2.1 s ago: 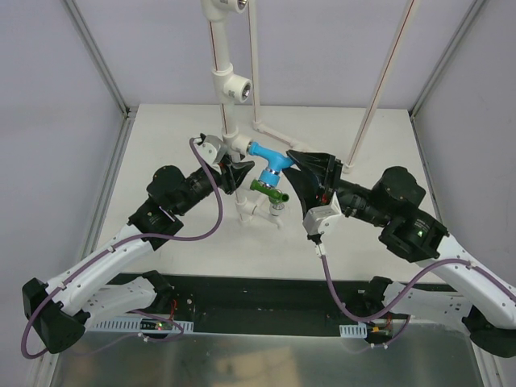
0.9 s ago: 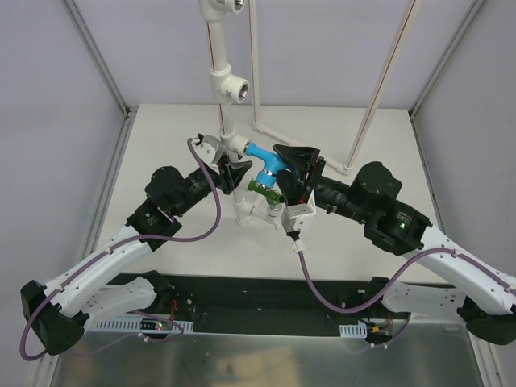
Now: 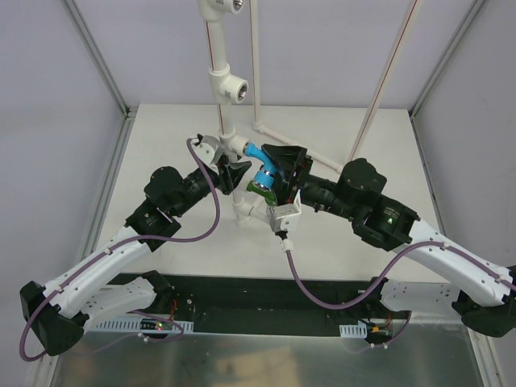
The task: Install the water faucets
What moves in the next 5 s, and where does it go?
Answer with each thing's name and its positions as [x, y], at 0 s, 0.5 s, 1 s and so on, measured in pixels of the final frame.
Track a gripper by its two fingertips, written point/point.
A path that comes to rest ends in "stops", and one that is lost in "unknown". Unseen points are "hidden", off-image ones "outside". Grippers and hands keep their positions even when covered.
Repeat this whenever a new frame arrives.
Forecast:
blue faucet: [266, 163] [266, 163] [265, 163] [265, 161] [268, 157] [271, 151] stops
robot's right gripper: [260, 168]/[262, 149] [257, 167]/[260, 148] [254, 170]/[262, 148] [251, 169]/[264, 148] [248, 163]/[259, 150] [249, 158]/[256, 155] [255, 153]/[257, 156] [277, 145]/[280, 151] [297, 150]/[306, 152] [296, 143]/[308, 142] [277, 145]/[283, 147]

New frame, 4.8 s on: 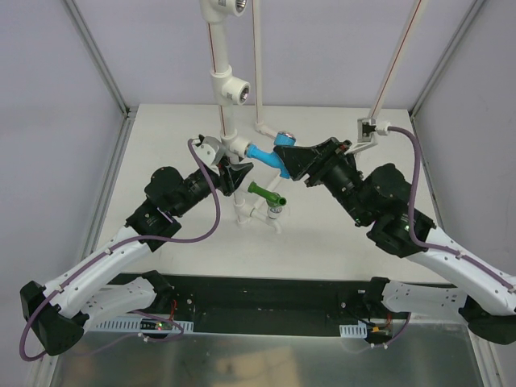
robot's right gripper: [278, 146]/[291, 146] [278, 146]/[280, 149] [282, 146]/[281, 157] [314, 155]/[330, 147] [290, 177]/[305, 152] [279, 168]/[290, 143] [265, 167]/[272, 145] [261, 160]/[266, 146] [262, 162]/[268, 148] [262, 159]/[269, 151] [264, 153]/[267, 155]

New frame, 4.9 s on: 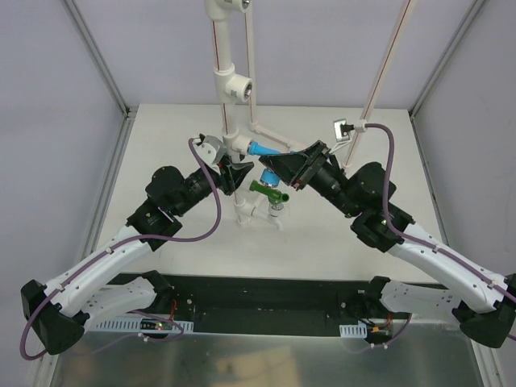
blue faucet: [271, 160] [272, 161] [272, 162] [272, 162] [272, 162] [272, 162] [272, 162] [272, 162] [272, 160] [272, 153] [275, 149]
robot's right gripper: [263, 154]/[267, 154] [266, 149]/[265, 157] [306, 137]/[304, 153] [311, 162]/[335, 139] [294, 178]/[308, 150] [269, 179]/[274, 154] [260, 166]/[263, 146] [260, 161]/[264, 145] [258, 164]/[265, 146] [256, 158]/[265, 145] [258, 150]/[264, 150]

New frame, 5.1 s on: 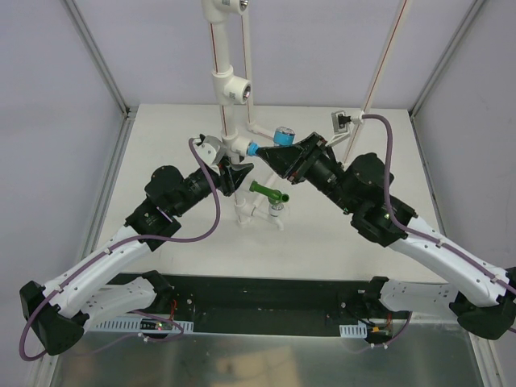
blue faucet: [275, 149] [274, 152] [274, 152] [274, 152] [274, 152] [274, 152] [273, 152] [272, 154] [272, 156] [272, 157] [276, 160]
robot's right gripper: [259, 149]/[263, 150] [262, 143]/[262, 152] [296, 138]/[297, 155] [305, 165]/[325, 146] [295, 174]/[309, 147] [279, 168]/[287, 145] [268, 152]/[273, 135] [265, 152]/[270, 137] [265, 160]/[272, 144] [263, 161]/[269, 155] [272, 155]/[272, 162]

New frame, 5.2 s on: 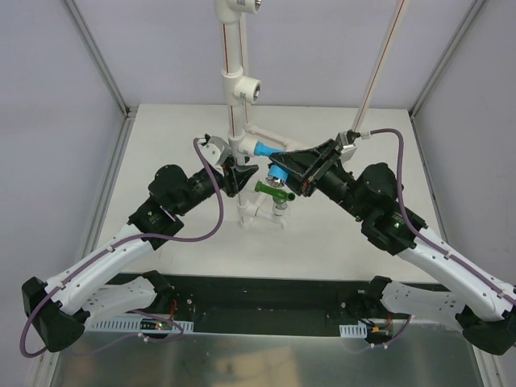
blue faucet: [277, 161] [277, 162] [277, 162] [277, 162] [276, 162] [275, 161] [274, 161] [273, 160] [273, 156] [272, 152] [271, 152]
robot's right gripper: [274, 153]/[273, 161] [317, 140]/[321, 147] [302, 178]/[320, 152] [290, 173]/[301, 150] [280, 168]/[289, 146] [265, 164]/[271, 143] [264, 158]/[267, 145] [262, 164]/[268, 149] [259, 166]/[267, 152] [257, 163]/[262, 157] [257, 163]/[264, 160]

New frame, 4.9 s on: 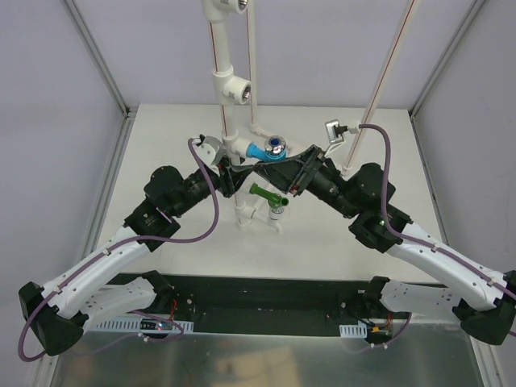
blue faucet: [271, 152] [273, 154] [273, 154] [273, 154] [273, 152] [272, 151] [277, 149] [281, 142] [282, 111] stops
white pipe frame: [268, 114] [270, 114] [270, 114] [270, 114] [270, 114] [271, 113] [274, 110] [277, 105] [280, 89] stops
robot's left gripper: [246, 159]/[251, 163] [247, 160]/[251, 164] [247, 160]/[251, 164] [247, 160]/[251, 164] [246, 160]/[251, 164] [245, 160]/[250, 164] [246, 159]/[251, 163] [251, 148]/[255, 151] [249, 120]/[260, 127] [205, 148]/[232, 158] [181, 201]/[208, 199]
robot's right gripper: [256, 163]/[259, 161] [263, 165]/[281, 147] [258, 167]/[275, 142] [258, 159]/[269, 143] [260, 153]/[268, 144] [260, 151]/[268, 147] [270, 157]/[283, 152] [322, 184]/[332, 169] [321, 196]/[335, 185] [324, 196]/[340, 187] [325, 201]/[346, 205]

